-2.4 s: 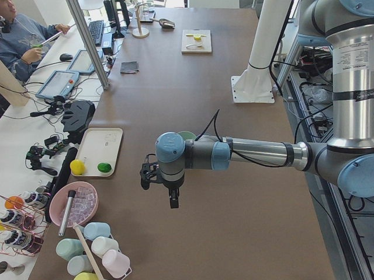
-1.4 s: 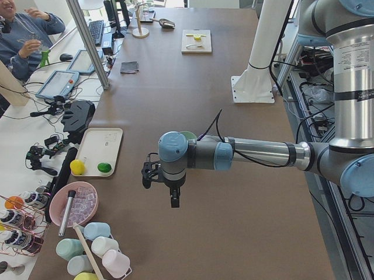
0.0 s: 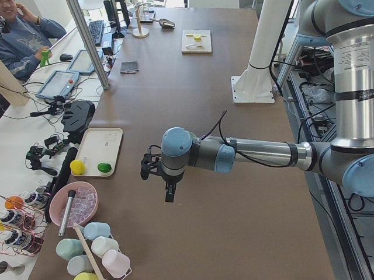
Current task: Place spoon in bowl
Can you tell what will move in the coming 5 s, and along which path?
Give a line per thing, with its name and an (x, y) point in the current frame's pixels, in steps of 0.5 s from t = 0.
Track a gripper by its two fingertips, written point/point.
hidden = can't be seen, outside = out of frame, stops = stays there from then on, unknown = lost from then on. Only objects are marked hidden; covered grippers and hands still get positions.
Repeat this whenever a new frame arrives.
light green bowl: (185, 142) hidden hidden hidden (185, 142) (185, 141) (184, 125) (183, 98) (188, 91) (194, 86) (198, 83)
robot's left gripper: (169, 198)/(172, 177) (166, 190)/(170, 170) (169, 170)/(172, 152) (176, 158)/(178, 143) (182, 157)/(184, 146) (184, 155)/(185, 150) (182, 142)/(182, 141) (183, 107)/(183, 107) (193, 93)/(193, 92) (197, 90)/(197, 90) (199, 90)/(199, 90)
robot's right gripper: (186, 9)/(187, 5) (186, 10)/(185, 6) (186, 12)/(185, 9) (187, 17)/(186, 14) (188, 20)/(187, 16) (188, 20)/(187, 17) (188, 21)/(187, 18) (191, 29)/(191, 26) (195, 37)/(194, 33) (197, 43)/(195, 38) (195, 47)/(194, 43)

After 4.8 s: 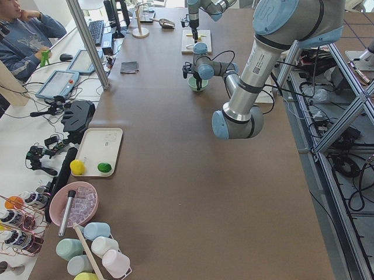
white spoon: (194, 45) (194, 45) (194, 45) (194, 45) hidden hidden hidden hidden (194, 81) stops
robot's left gripper: (199, 91)/(199, 90) (199, 90)/(199, 90) (199, 90)/(199, 89) (198, 92)/(198, 84) (195, 94)/(196, 83) (190, 108)/(193, 97) (186, 122)/(191, 111) (184, 125)/(190, 113) (182, 128)/(187, 116) (175, 153)/(181, 138) (175, 190)/(182, 171)
robot's right gripper: (196, 45)/(195, 41) (195, 48)/(194, 44) (194, 49)/(193, 46) (194, 48)/(193, 47) (192, 48)/(192, 47) (191, 60)/(191, 59) (193, 75)/(194, 74) (195, 80)/(196, 79) (192, 75)/(195, 72) (188, 49)/(190, 44) (188, 26)/(187, 22)

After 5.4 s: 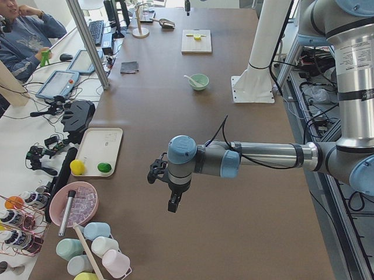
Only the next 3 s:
robot's left gripper: (174, 210)/(181, 190) (179, 204)/(184, 183) (181, 200)/(184, 179) (180, 203)/(183, 182) (187, 206)/(188, 184) stops

